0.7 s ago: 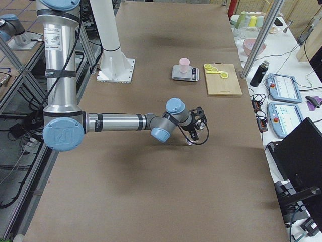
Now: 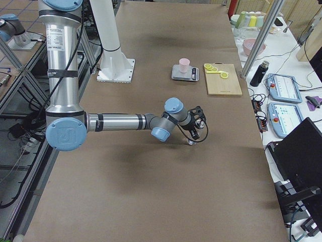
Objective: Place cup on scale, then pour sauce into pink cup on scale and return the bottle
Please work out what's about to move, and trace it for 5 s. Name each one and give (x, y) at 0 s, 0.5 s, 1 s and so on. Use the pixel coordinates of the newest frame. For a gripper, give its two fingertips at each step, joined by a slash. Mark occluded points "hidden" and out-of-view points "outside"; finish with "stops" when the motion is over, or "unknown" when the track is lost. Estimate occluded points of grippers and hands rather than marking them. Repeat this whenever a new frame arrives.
robot's right gripper: (194, 130)/(198, 138) (194, 129)/(198, 137) (194, 129)/(198, 137) (193, 127)/(198, 139) (192, 129)/(197, 141) (188, 132)/(193, 144) (181, 136)/(186, 149) (172, 137)/(177, 151) (173, 138)/(176, 155) (187, 138)/(190, 155) (198, 138)/(200, 155)

